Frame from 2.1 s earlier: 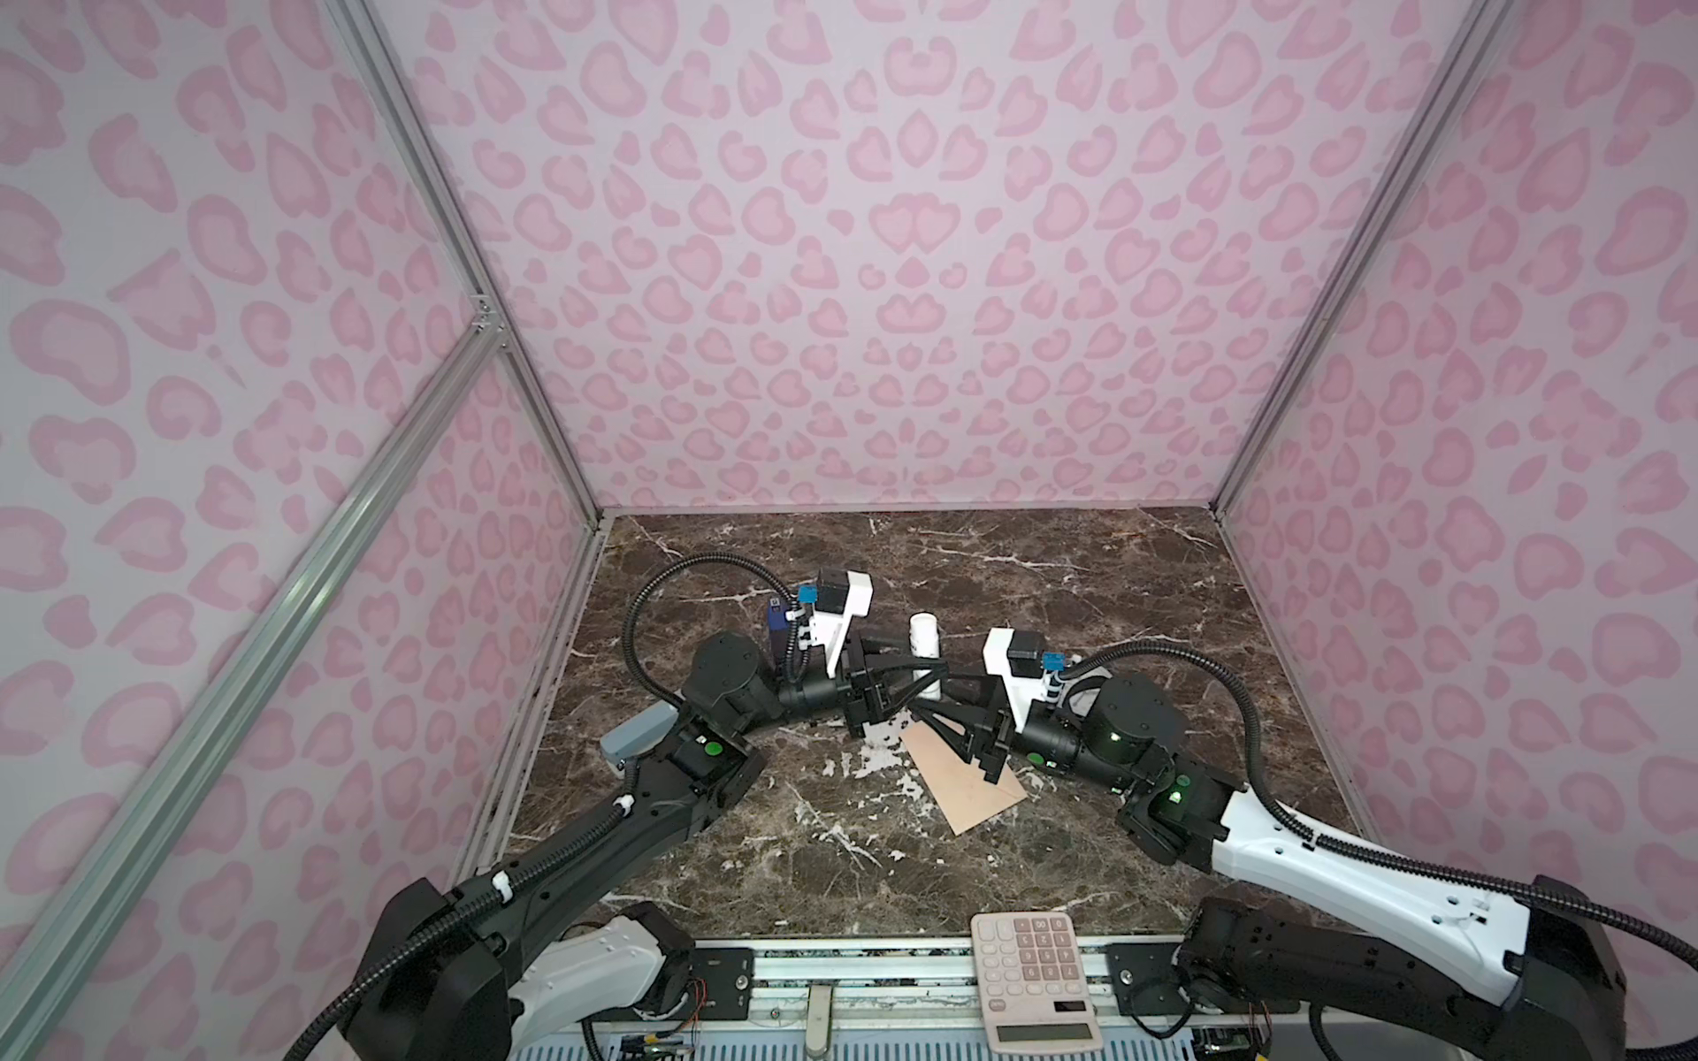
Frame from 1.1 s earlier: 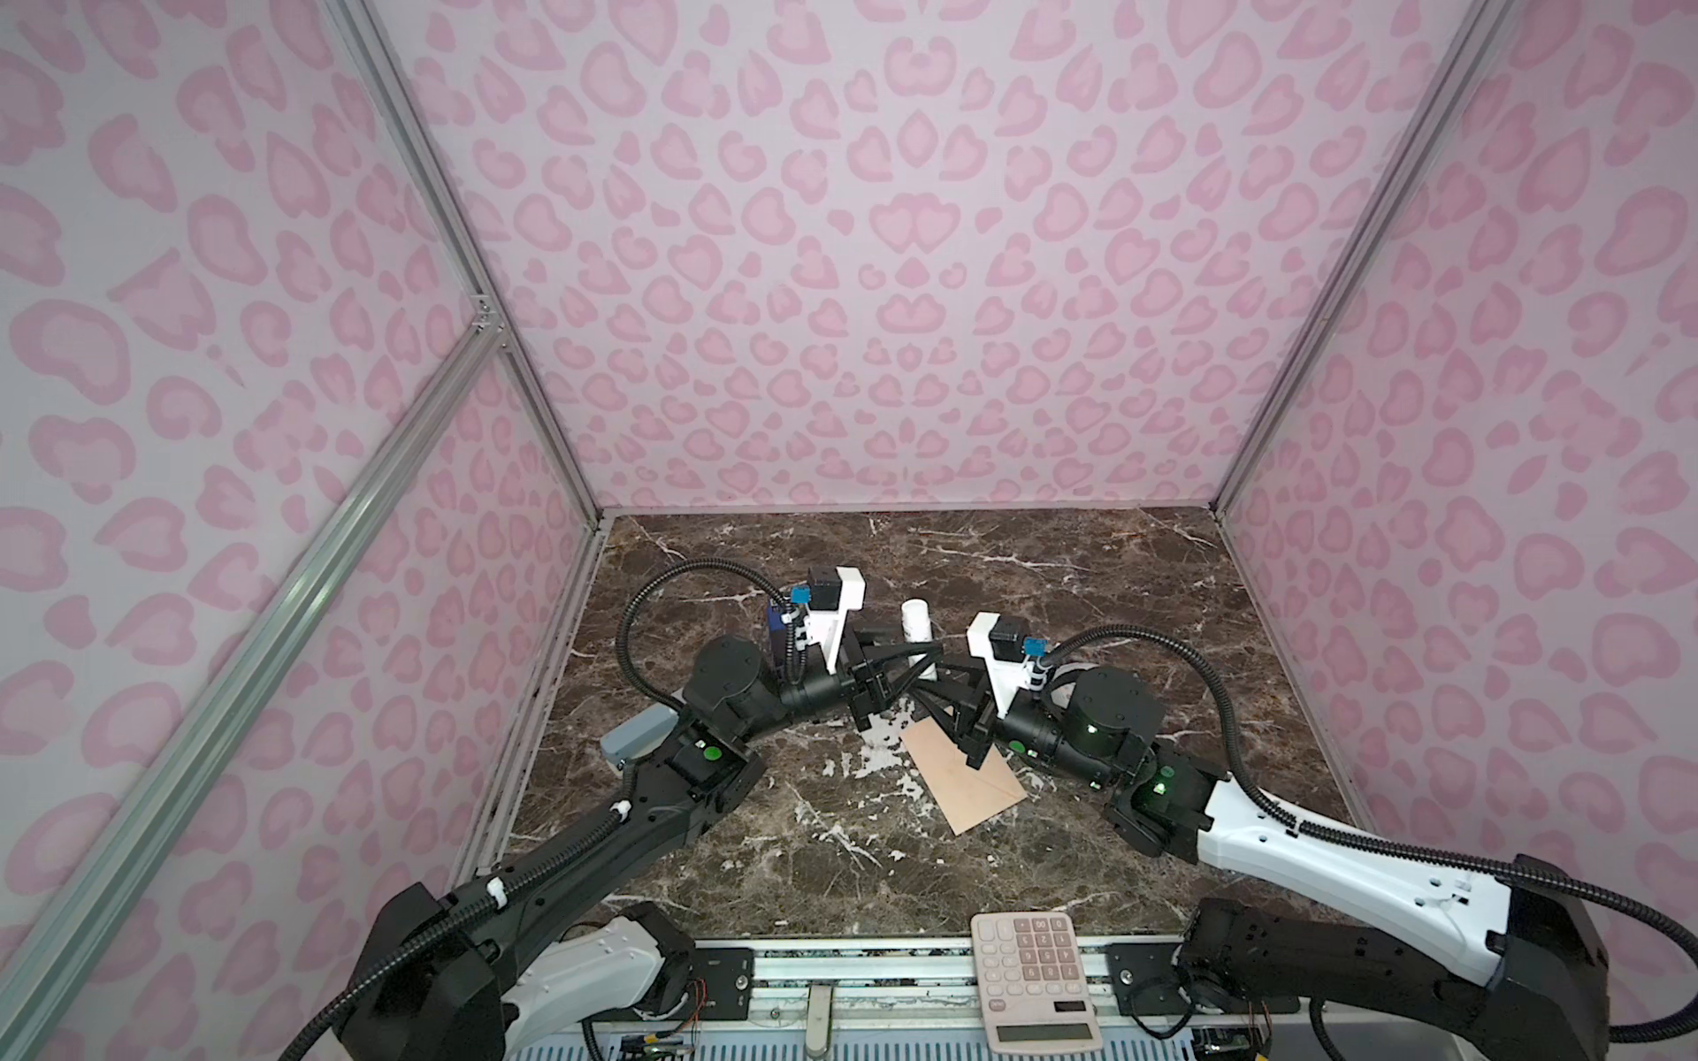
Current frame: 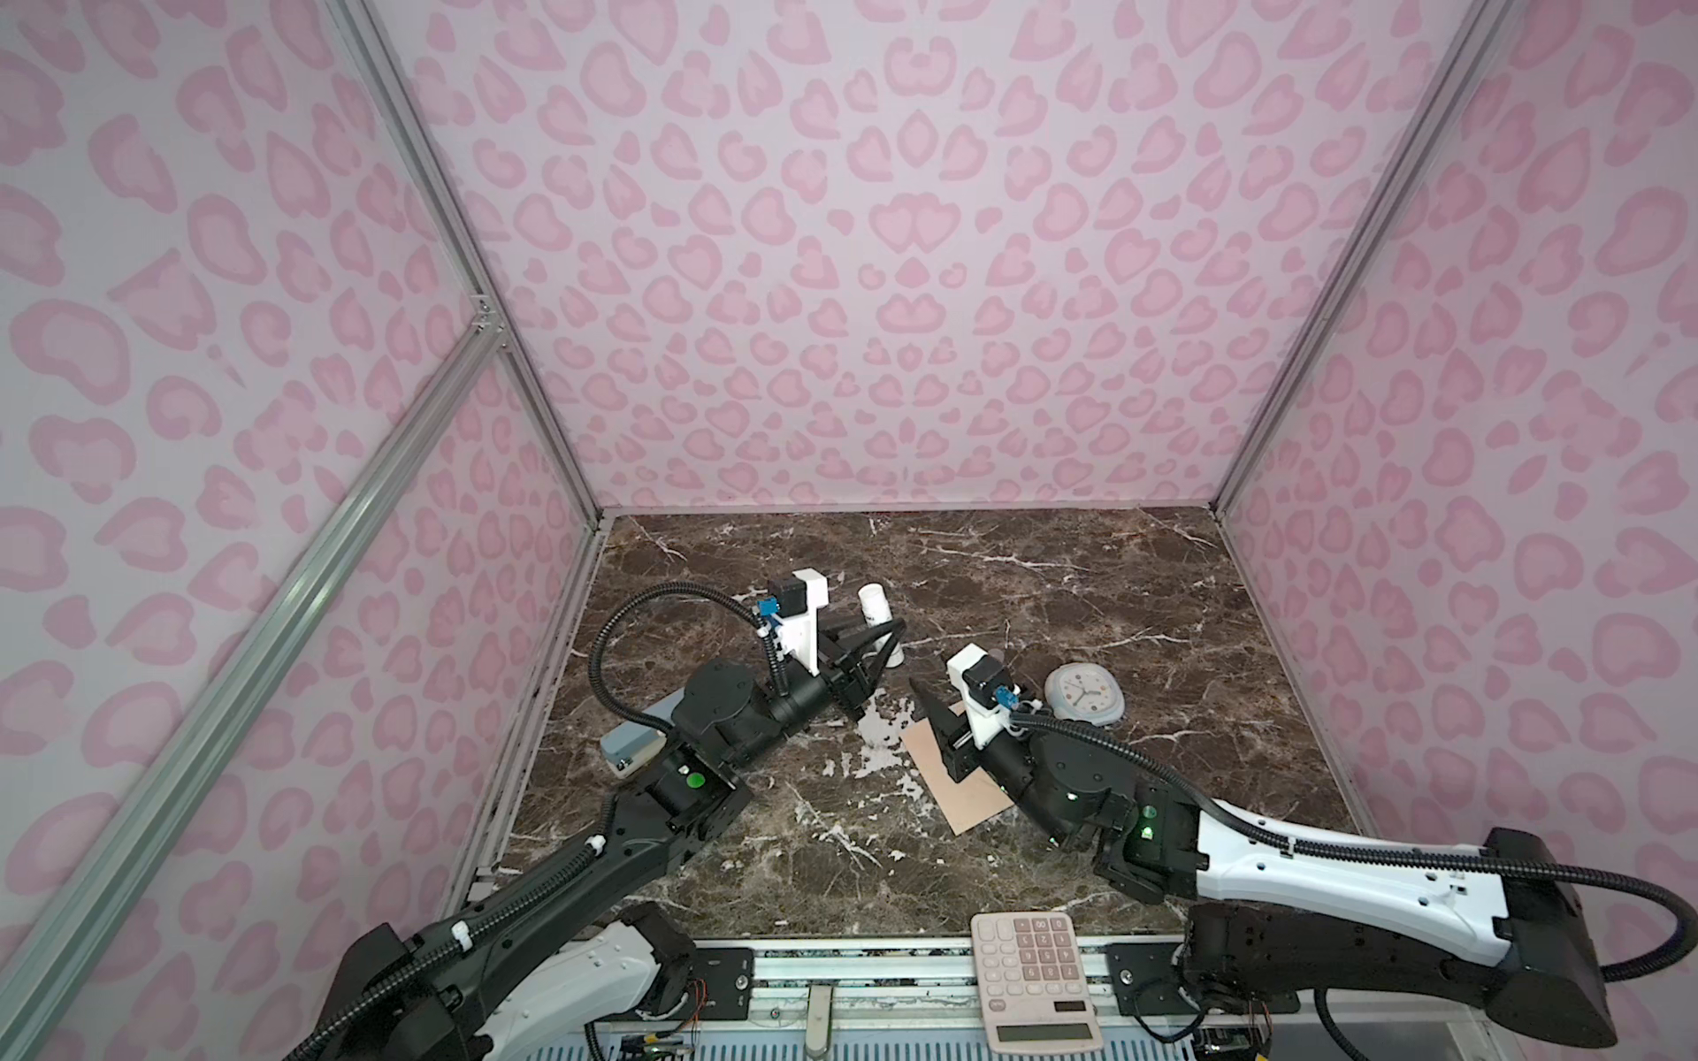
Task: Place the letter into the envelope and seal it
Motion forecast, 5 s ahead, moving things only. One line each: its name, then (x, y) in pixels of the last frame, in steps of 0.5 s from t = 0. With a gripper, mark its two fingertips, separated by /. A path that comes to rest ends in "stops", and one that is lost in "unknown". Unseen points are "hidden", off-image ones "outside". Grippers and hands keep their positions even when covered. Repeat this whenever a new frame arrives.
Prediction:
white glue stick: (881, 626) (910, 645) (923, 655) (923, 653) (924, 647) (915, 646) (896, 642) (875, 638) (870, 643) (875, 655) (887, 663)
robot's left gripper: (887, 617)/(897, 625) (921, 640)/(927, 652) (936, 653)/(939, 666) (938, 655)/(941, 668) (940, 644)/(946, 657) (925, 644)/(933, 657) (901, 633)/(911, 644) (878, 628)/(890, 638) (876, 631)/(889, 640) (873, 649)/(886, 657) (880, 663)/(892, 671)
robot's right gripper: (912, 679)/(941, 657) (918, 700)/(934, 673) (911, 708)/(922, 682) (914, 696)/(921, 681) (909, 684)/(919, 670) (903, 688)/(918, 676) (894, 687)/(917, 670) (923, 682)/(952, 662) (967, 666)/(996, 652) (973, 661)/(1004, 651) (980, 618)/(1011, 616)

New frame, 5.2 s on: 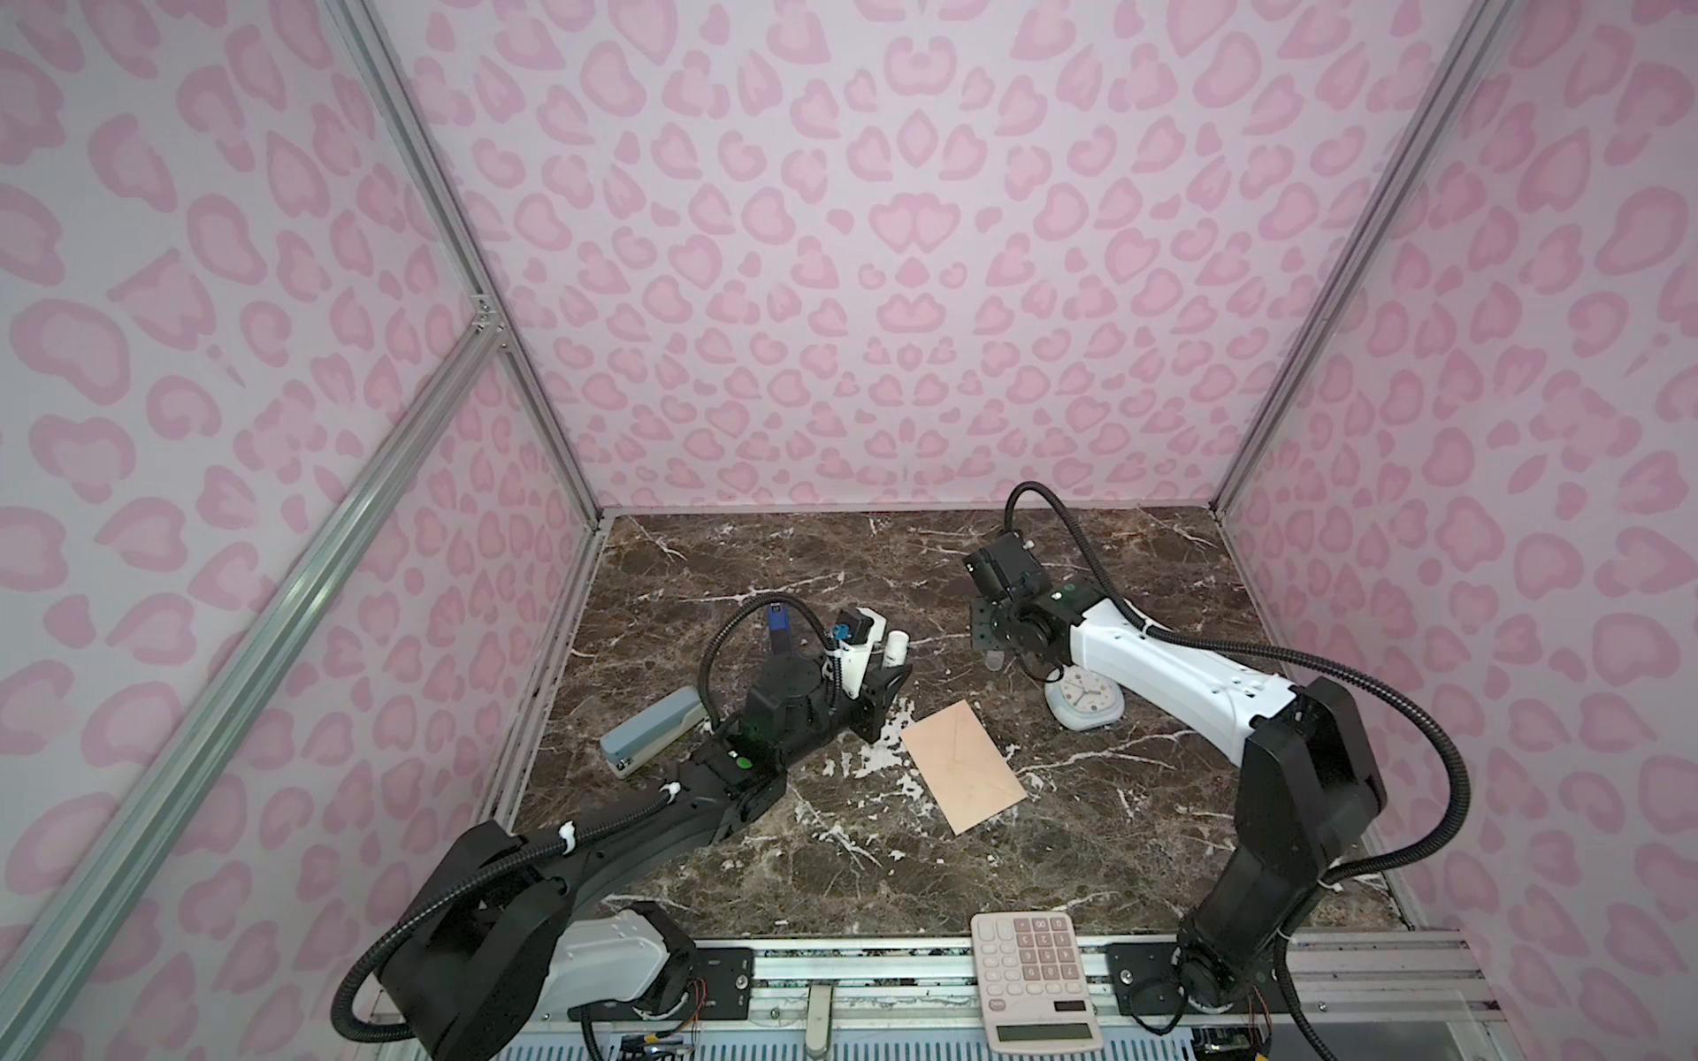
white glue stick: (891, 666) (902, 665) (905, 665) (905, 669) (905, 670) (905, 671) (905, 671) (903, 672) (897, 674) (891, 676) (901, 702)
robot's left gripper: (896, 657)/(907, 665) (908, 657)/(919, 666) (911, 659)/(922, 667) (911, 664)/(922, 672) (913, 664)/(923, 673) (912, 663)/(923, 672) (913, 662)/(923, 671) (913, 662)/(923, 671) (912, 662)/(923, 671) (897, 666)/(908, 676) (908, 698)/(918, 710)
robot's right gripper: (983, 622)/(1015, 622) (993, 630)/(1023, 631) (983, 641)/(1012, 642) (985, 652)/(1010, 653) (987, 659)/(1008, 659) (988, 659)/(1007, 660) (989, 656)/(1009, 657) (987, 653)/(1006, 653) (989, 647)/(1005, 648) (997, 625)/(1014, 625) (990, 689)/(1005, 686)

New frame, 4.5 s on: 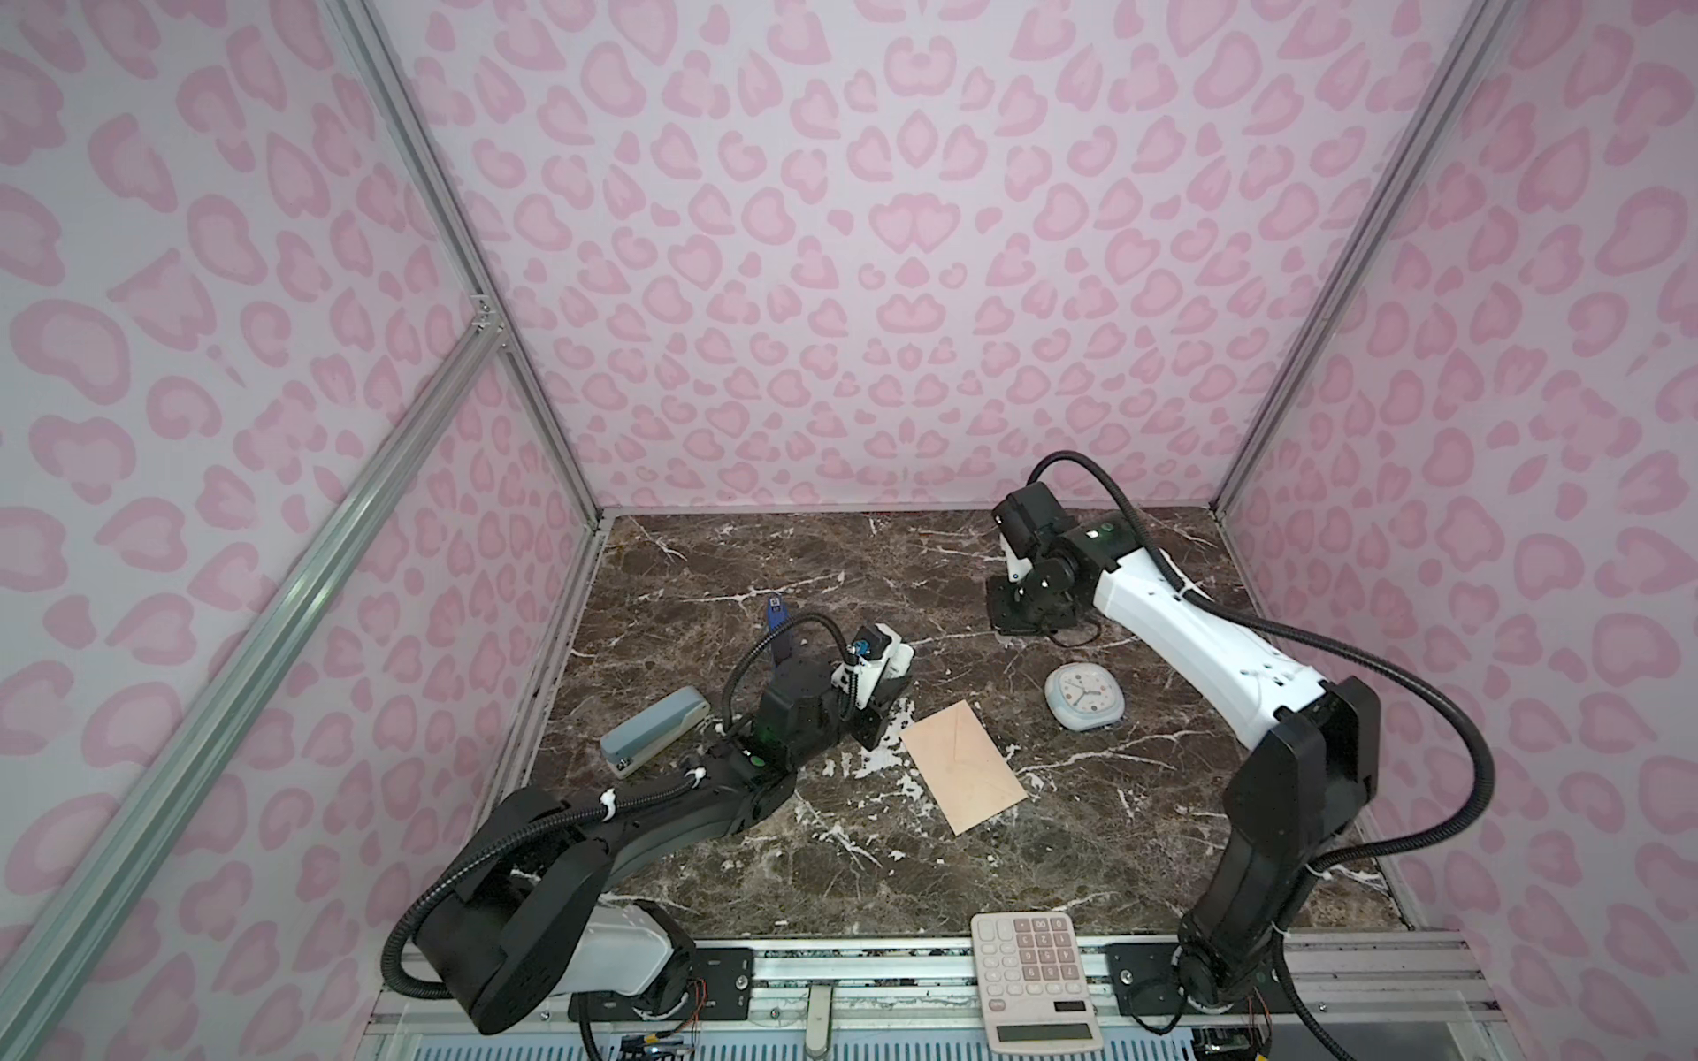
white glue stick: (891, 676) (901, 702) (910, 727) stops
small translucent cap: (1003, 629) (991, 672) (979, 716) (967, 706) (954, 695) (945, 687) (945, 687) (945, 684) (945, 690) stops
robot's left gripper: (897, 666)/(908, 676) (908, 698)/(918, 710) (923, 712)/(933, 725) (927, 706)/(937, 719) (930, 705)/(940, 718) (933, 704)/(944, 717) (937, 705)/(947, 718) (939, 705)/(949, 718) (939, 709)/(949, 722) stops
robot's right gripper: (997, 625)/(1014, 625) (990, 689)/(1005, 686) (975, 716)/(989, 713) (952, 703)/(965, 702) (946, 686)/(957, 688) (942, 685)/(953, 687) (943, 685)/(954, 687) (943, 684)/(954, 686) (940, 689)/(952, 690) (936, 697)/(948, 697) (932, 703)/(945, 703)

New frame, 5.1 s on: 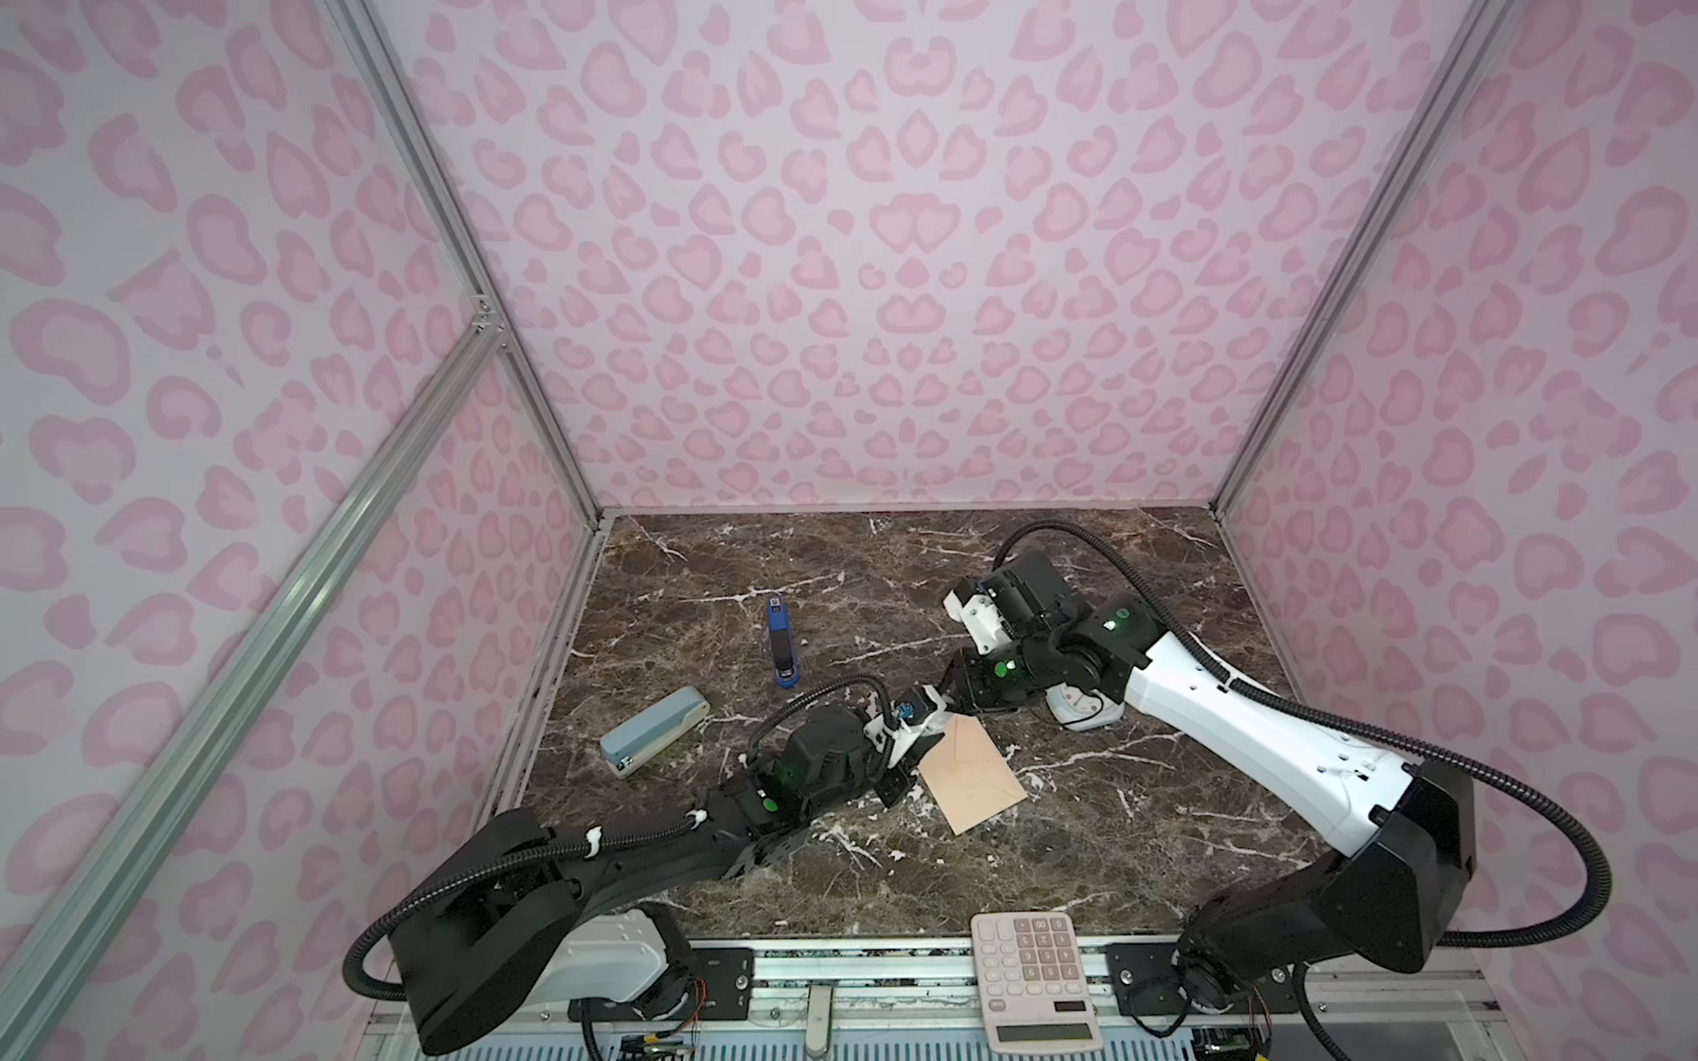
white glue stick: (921, 724) (917, 727) (915, 721) (917, 712) (907, 711) (876, 731) hidden (844, 782) stops
small translucent cap: (942, 700) (938, 703) (937, 698) (938, 690) (929, 690) (889, 707) hidden hidden hidden hidden hidden
robot's left gripper: (934, 718)/(944, 732) (931, 720)/(941, 733) (926, 720)/(936, 733) (932, 702)/(942, 715) (917, 698)/(928, 711) (880, 727)/(893, 735) (846, 767)/(860, 769) stops
robot's right gripper: (931, 704)/(944, 704) (927, 709)/(940, 708) (922, 707)/(936, 706) (940, 651)/(963, 650) (976, 648)/(998, 645) (927, 731)/(948, 706) (923, 730)/(945, 703) (931, 740)/(953, 713) stops

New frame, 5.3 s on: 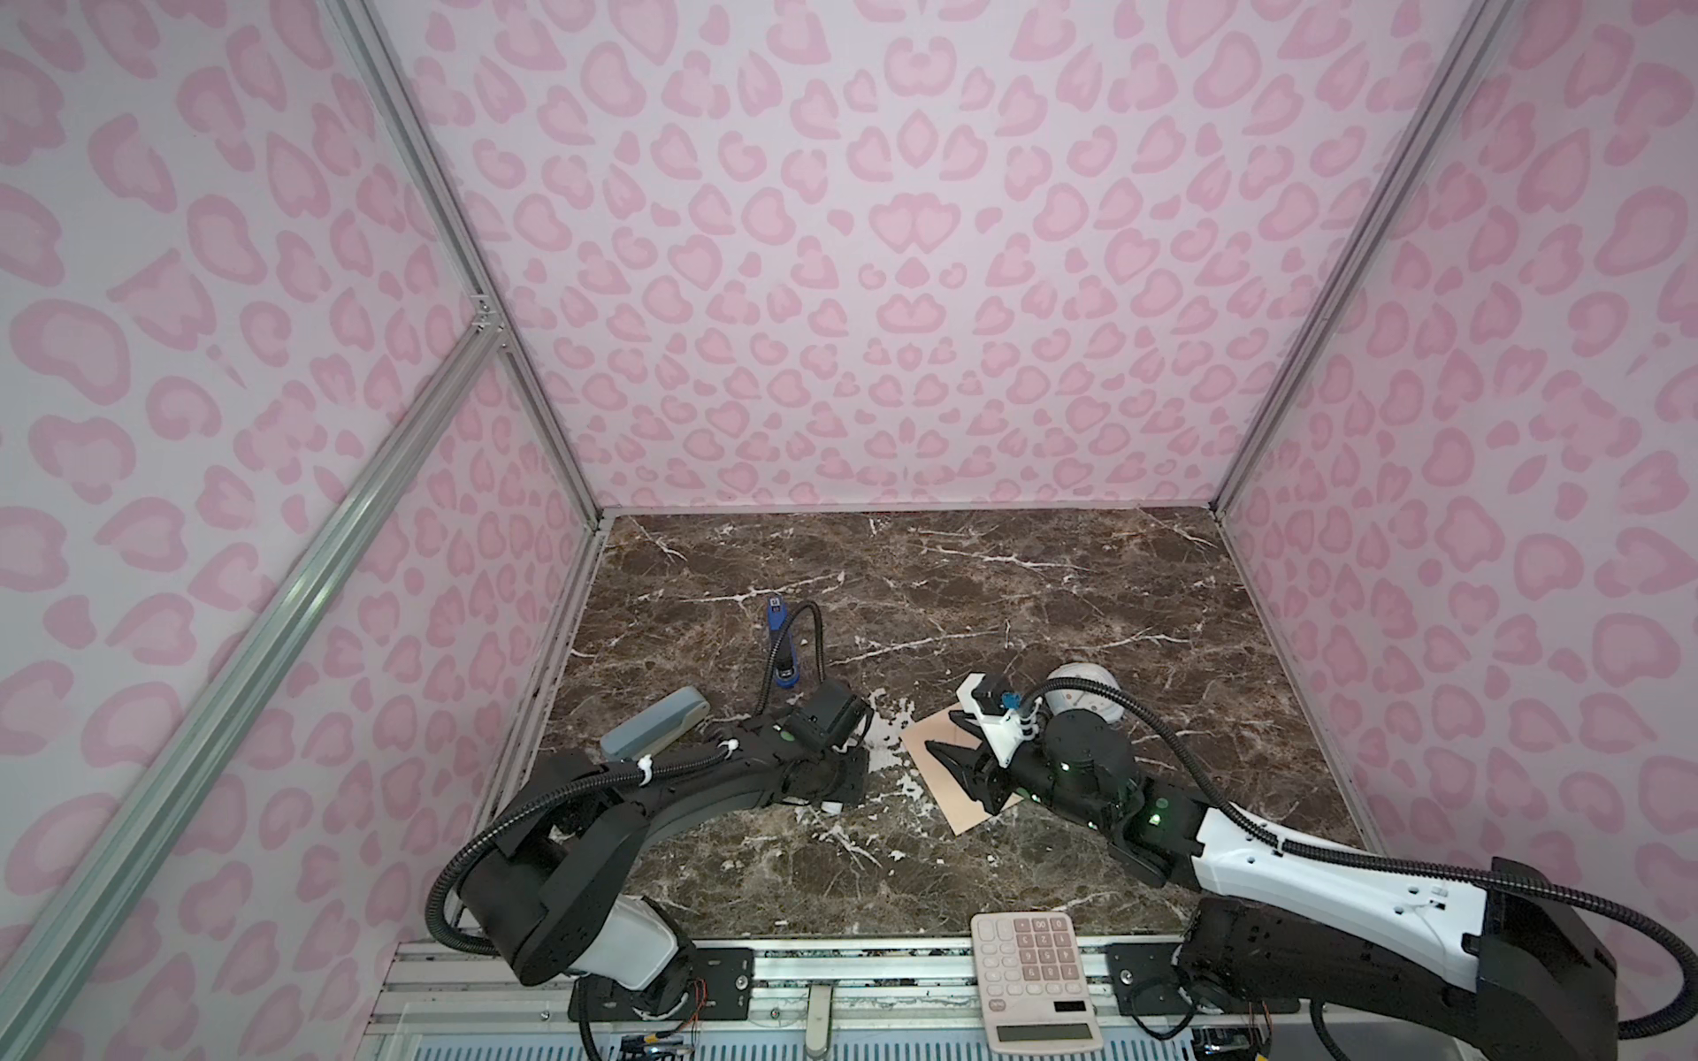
robot's left gripper: (840, 776)/(869, 777) (829, 781)/(871, 783) (821, 777)/(883, 781) (818, 757)/(881, 761) (749, 677)/(815, 674) (636, 643)/(703, 619) (590, 680)/(652, 644) (584, 704)/(647, 667) (609, 698)/(672, 672) (631, 649)/(694, 634) (635, 655)/(698, 641)
robot's right gripper: (927, 744)/(948, 717) (925, 746)/(947, 719) (924, 745)/(945, 718) (925, 741)/(946, 714) (965, 671)/(993, 652) (1100, 590)/(1142, 590) (1133, 613)/(1183, 620) (1147, 656)/(1198, 665) (1141, 637)/(1199, 648) stops

